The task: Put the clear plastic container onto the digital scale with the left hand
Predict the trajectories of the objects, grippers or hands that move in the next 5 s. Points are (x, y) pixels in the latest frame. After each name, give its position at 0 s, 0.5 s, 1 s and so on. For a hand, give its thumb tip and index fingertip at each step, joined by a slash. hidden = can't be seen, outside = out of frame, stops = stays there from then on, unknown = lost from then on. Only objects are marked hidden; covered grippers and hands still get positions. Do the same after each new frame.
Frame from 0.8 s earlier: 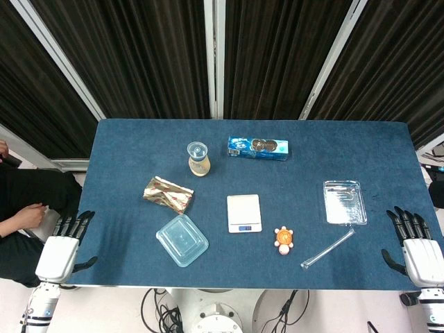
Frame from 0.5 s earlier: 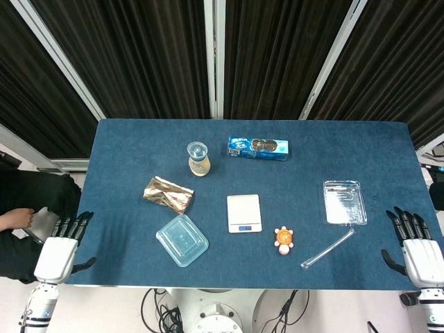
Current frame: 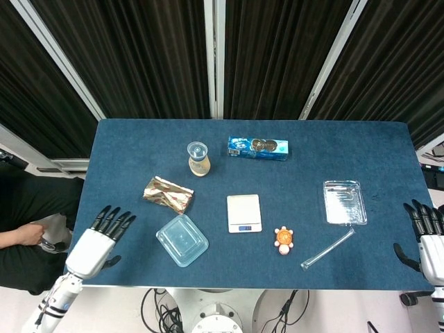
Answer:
clear plastic lidded container: (182, 240) (182, 240) (182, 240) (183, 241) (191, 242) (214, 227) (235, 214) (244, 210) (245, 203) (244, 198) (244, 198)
left robot hand: (121, 257)/(135, 216) (170, 258)/(194, 238) (172, 254)/(199, 234) (174, 253)/(203, 231) (179, 257)/(209, 230) (202, 243)/(230, 214) (225, 228)/(250, 200) (235, 223)/(262, 194) (236, 221)/(265, 193) (197, 222)/(216, 189) (146, 225)/(153, 183)
right robot hand: (395, 243)/(404, 204) (400, 246)/(411, 206) (402, 246)/(414, 206) (404, 247)/(415, 207) (403, 247)/(415, 207) (409, 247)/(423, 207) (420, 247)/(435, 208) (428, 247)/(442, 208) (429, 247)/(443, 208) (422, 246)/(437, 207) (413, 246)/(428, 206)
seated person's hand: (43, 226)/(45, 232) (34, 229)/(30, 235) (20, 244)/(17, 250) (12, 253)/(9, 260) (16, 252)/(12, 259) (20, 248)/(15, 255) (21, 247)/(16, 254) (21, 247)/(14, 256) (18, 256)/(14, 265) (18, 261)/(14, 271) (18, 261)/(15, 271)

